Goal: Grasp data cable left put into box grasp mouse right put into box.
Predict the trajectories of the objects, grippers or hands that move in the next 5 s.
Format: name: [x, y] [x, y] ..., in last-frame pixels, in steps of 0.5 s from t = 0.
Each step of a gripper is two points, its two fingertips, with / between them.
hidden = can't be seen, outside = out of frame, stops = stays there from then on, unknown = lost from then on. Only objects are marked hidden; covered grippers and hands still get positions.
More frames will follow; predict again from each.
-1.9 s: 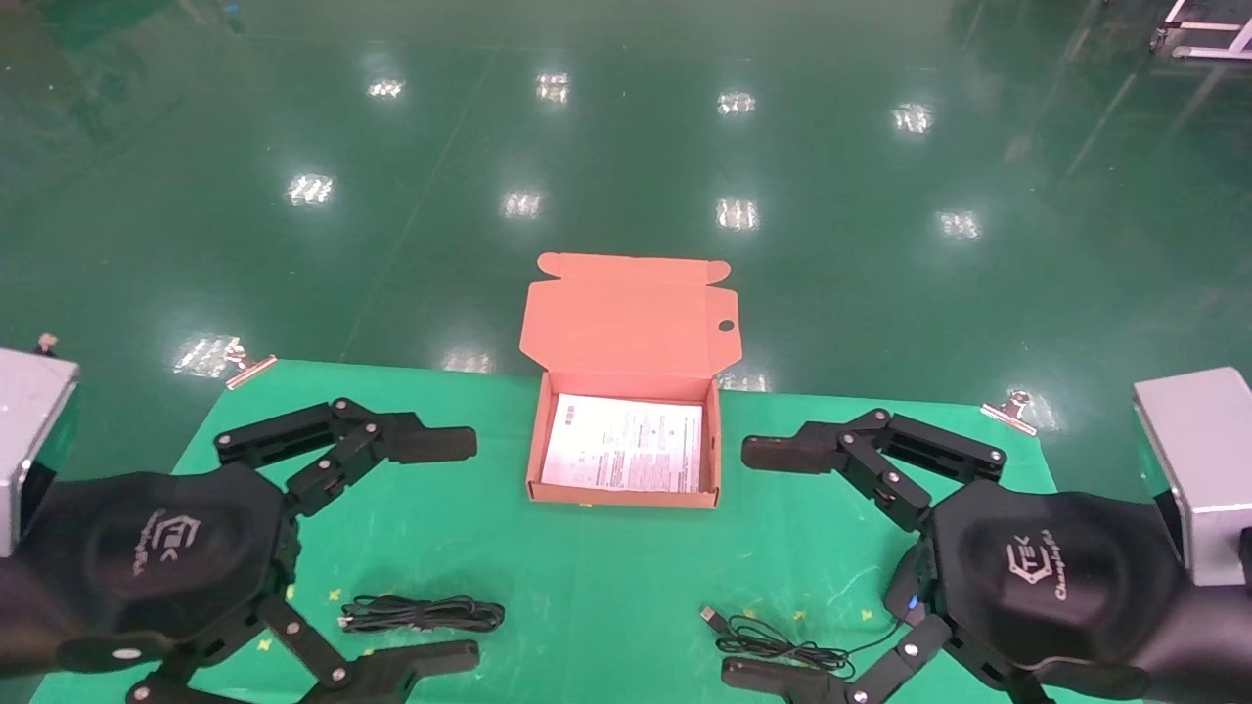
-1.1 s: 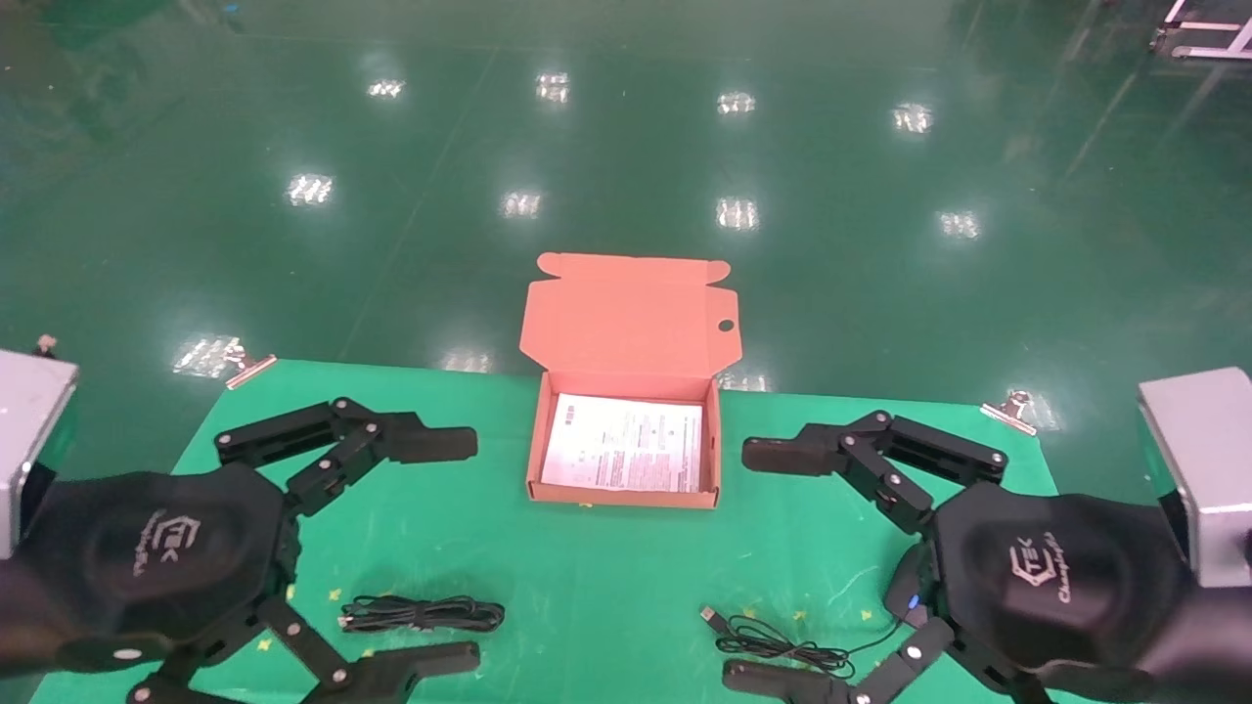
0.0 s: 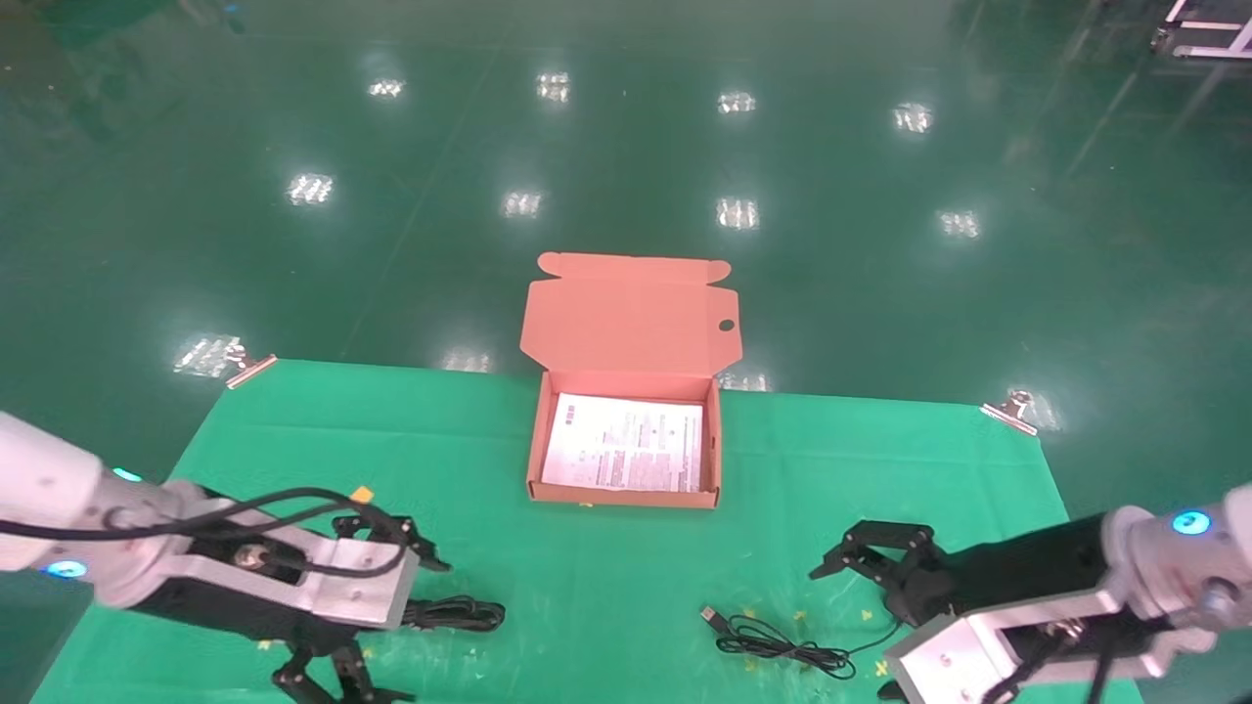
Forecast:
bundled black data cable: [421, 614] [421, 614] [421, 614] [421, 614] [421, 614] [421, 614] [425, 604] [426, 596] [413, 486] [422, 326] [451, 218]
black wired mouse: [914, 581] [914, 581] [914, 581] [914, 581] [914, 581] [914, 581] [914, 581] [914, 581] [940, 530] [795, 336] [658, 269]
robot's left gripper: [412, 702]/[442, 599] [395, 665]/[418, 580] [409, 656]/[416, 577] [420, 655]/[417, 582] [411, 650]/[412, 577] [413, 644]/[414, 580] [417, 632]/[417, 595] [416, 615]/[416, 602] [403, 518]/[404, 507] [402, 352]/[402, 341] [433, 243]/[432, 230]
robot's right gripper: [871, 695]/[818, 599] [886, 680]/[837, 597] [852, 680]/[816, 598] [834, 691]/[804, 610] [825, 687]/[801, 608] [821, 682]/[800, 612] [813, 668]/[800, 627] [810, 649]/[807, 637] [852, 508]/[852, 502] [792, 270]/[793, 264] [666, 155]/[668, 148]

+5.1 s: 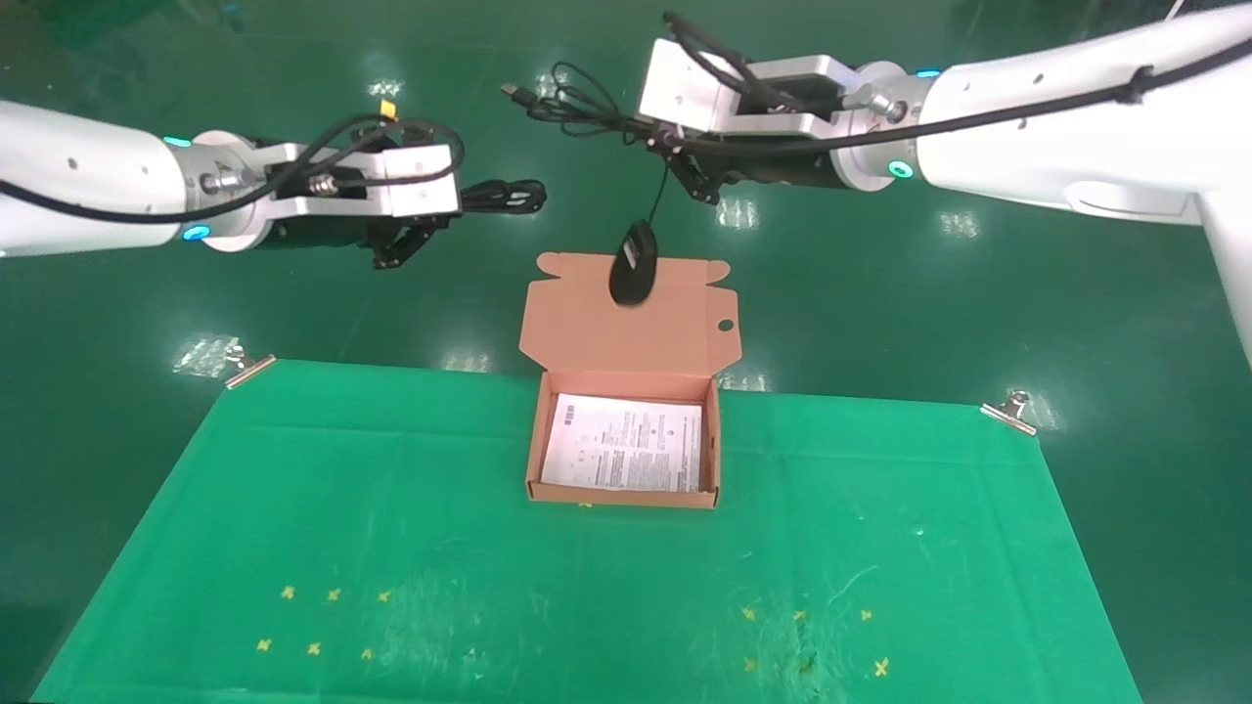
bundled black data cable: [458, 199] [408, 251] [366, 292] [355, 296] [344, 300] [342, 301] [342, 301] [423, 324] [524, 352] [592, 379] [610, 404]
black wired mouse: [634, 264] [634, 299] [631, 338] [620, 395] [609, 452] [598, 463] [587, 463] [590, 465] stops
robot's left gripper: [437, 231]/[435, 219] [412, 257]/[411, 244] [330, 317]/[329, 305] [315, 324]/[314, 312] [315, 324]/[313, 312] [315, 324]/[313, 312] [316, 324]/[315, 313] [375, 332]/[374, 320] [515, 366]/[514, 356] [601, 407]/[602, 397] [621, 435]/[623, 425]
robot's right gripper: [652, 151]/[654, 144] [632, 185]/[633, 178] [615, 268]/[616, 262] [587, 348]/[588, 342] [620, 395]/[622, 391] [617, 419]/[618, 413] [614, 418]/[615, 412] [651, 401]/[657, 377] [769, 367]/[785, 314] [877, 386]/[905, 311] [895, 392]/[925, 313]

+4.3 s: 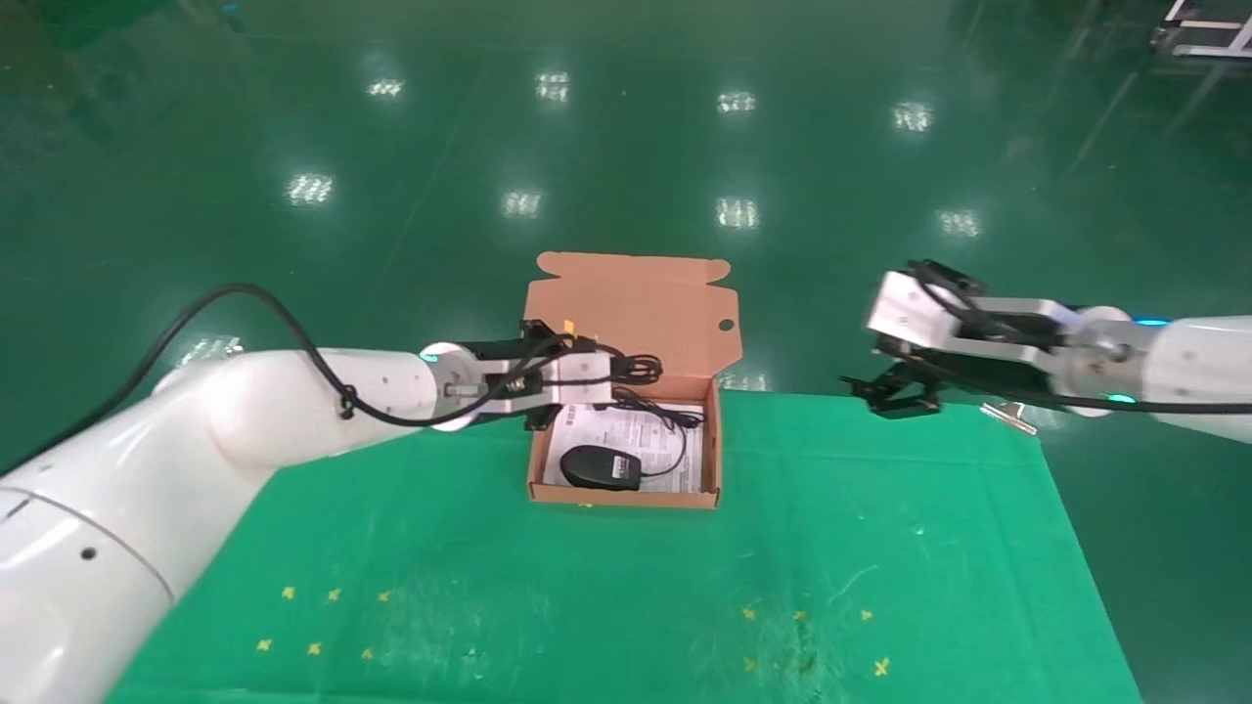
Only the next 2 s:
bundled black data cable: [585, 370] [603, 394] [621, 418] [635, 440] [631, 450]
robot's left gripper: [576, 389]/[576, 378] [618, 430]/[619, 420] [619, 436]/[620, 421] [594, 358]/[594, 322] [582, 348]/[573, 286]
robot's right gripper: [845, 378]/[868, 309] [895, 392]/[924, 313] [895, 392]/[924, 312] [912, 324]/[945, 237] [905, 322]/[936, 231]

